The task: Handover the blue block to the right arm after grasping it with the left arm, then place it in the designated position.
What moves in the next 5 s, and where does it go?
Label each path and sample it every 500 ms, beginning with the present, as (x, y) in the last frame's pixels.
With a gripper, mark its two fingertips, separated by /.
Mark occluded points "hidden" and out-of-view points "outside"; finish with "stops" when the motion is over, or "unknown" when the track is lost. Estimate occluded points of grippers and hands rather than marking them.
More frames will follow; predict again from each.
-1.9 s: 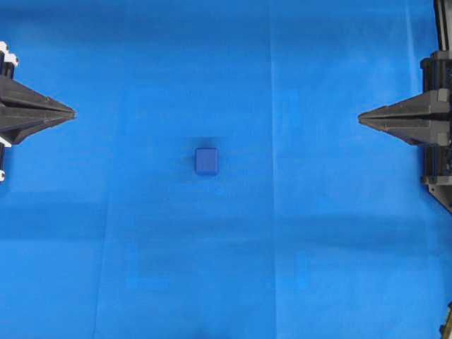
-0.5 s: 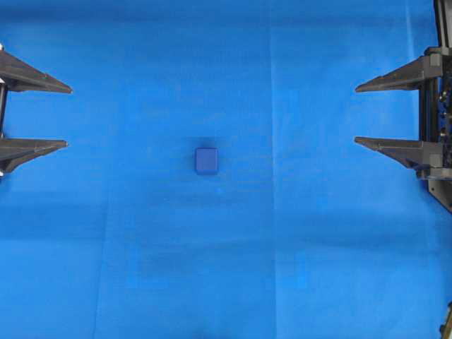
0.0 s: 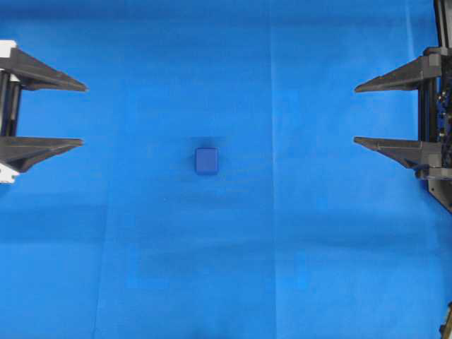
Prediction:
robot's left gripper: (87, 82)/(78, 149) (155, 87)/(149, 154) (225, 103)/(223, 166) (227, 119)/(227, 176) (211, 120)/(212, 177) (211, 122)/(212, 179) (211, 122)/(212, 179) (213, 122)/(214, 179) (215, 138)/(218, 188) (211, 144)/(215, 190) (209, 147)/(213, 190)
robot's right gripper: (363, 145)/(360, 82) (360, 143)/(358, 80) (359, 141)/(358, 78) (358, 141)/(357, 78) (357, 141)/(356, 79) (357, 141)/(356, 79) (357, 141)/(356, 79) (357, 142)/(355, 80) (354, 142)/(354, 81) (351, 143)/(350, 82) (349, 143)/(349, 83)

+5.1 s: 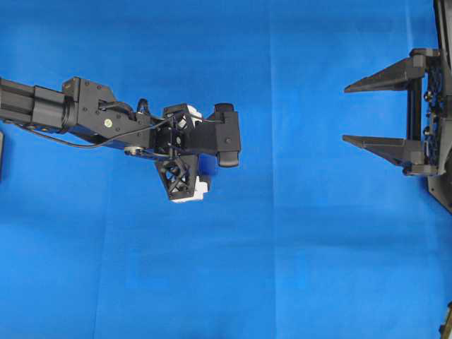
blue block: (206, 161) (205, 162) (201, 162) (204, 150) (204, 136) (200, 125) (198, 123) (197, 123) (197, 123) (195, 120) (185, 112)
robot's left gripper: (209, 147)/(213, 190) (205, 158)/(206, 183) (204, 158)/(206, 182) (204, 145)/(206, 173) (211, 127)/(213, 158) (206, 118)/(208, 151) (205, 116)/(206, 149) (205, 116)/(206, 149) (204, 116)/(206, 149) (207, 114)/(208, 148) (195, 96)/(193, 134)

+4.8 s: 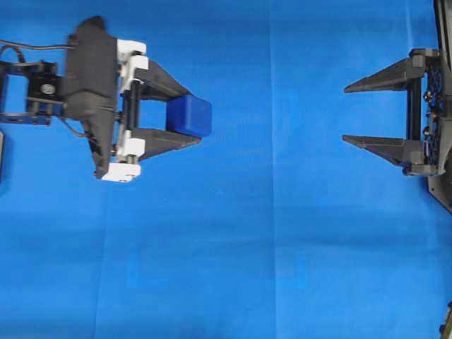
blue block: (189, 116) (178, 105) (177, 105) stops
robot's left gripper: (200, 105)/(200, 140) (191, 92)/(189, 130) stops
robot's right gripper: (349, 143)/(348, 83) (349, 143)/(348, 83) (349, 141)/(349, 79) (362, 133)/(370, 62) (357, 124)/(373, 80) (355, 122)/(370, 84) (355, 122)/(370, 84) (355, 122)/(370, 84) (355, 122)/(370, 84) (347, 124)/(357, 88) (292, 130)/(292, 93)

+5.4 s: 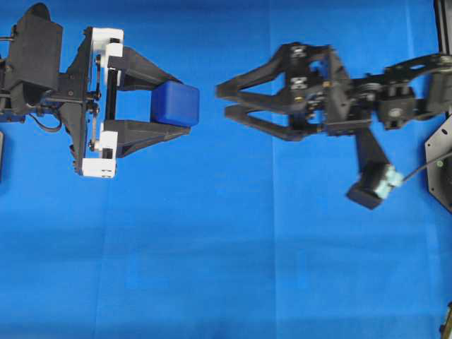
blue block: (174, 104) (174, 102) (173, 100) (173, 99) (173, 100) (173, 100) (201, 96) (238, 90) (262, 88) (266, 93) (269, 97)
robot's left gripper: (188, 91)/(187, 129) (188, 89)/(186, 127) (187, 89)/(186, 127) (187, 87)/(186, 125) (187, 90)/(185, 128) (187, 80)/(184, 149) (187, 80)/(184, 149) (178, 82)/(174, 151) stops
robot's right gripper: (229, 132)/(218, 99) (180, 135)/(162, 103) (176, 134)/(158, 104) (173, 121)/(161, 102) (173, 121)/(161, 102) (173, 119)/(161, 100) (174, 120)/(161, 101) (221, 114)/(214, 93) (262, 110)/(259, 86) (262, 114)/(259, 86) (264, 123)/(262, 80)

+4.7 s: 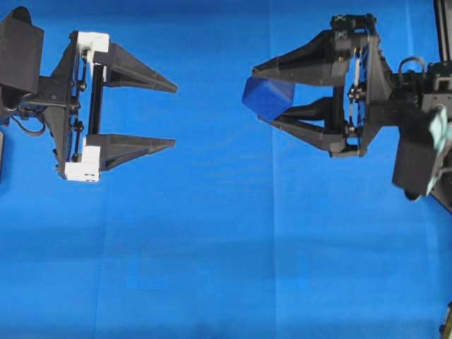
blue block: (268, 95) (270, 98) (273, 95) (275, 93) (276, 94) (289, 102) (301, 110) (303, 112) (279, 131) (240, 145) (225, 150)
robot's right gripper: (263, 117)/(260, 80) (264, 124)/(262, 82) (269, 119)/(268, 78) (269, 118)/(269, 77) (269, 116)/(269, 76) (275, 121)/(279, 85) (290, 131)/(297, 97) (290, 132)/(297, 98) (269, 149)/(275, 117) (228, 160)/(233, 132) (201, 175)/(205, 150)

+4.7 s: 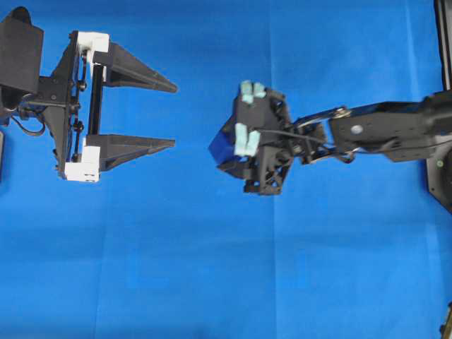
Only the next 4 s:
blue block: (226, 148) (225, 152) (224, 156) (226, 158) stops
robot's right gripper: (216, 166)/(220, 140) (198, 175)/(202, 150) (199, 175)/(202, 150) (198, 183)/(203, 143) (197, 178)/(203, 136) (216, 149)/(226, 101) (261, 119)/(275, 65) (288, 112)/(300, 57) unknown

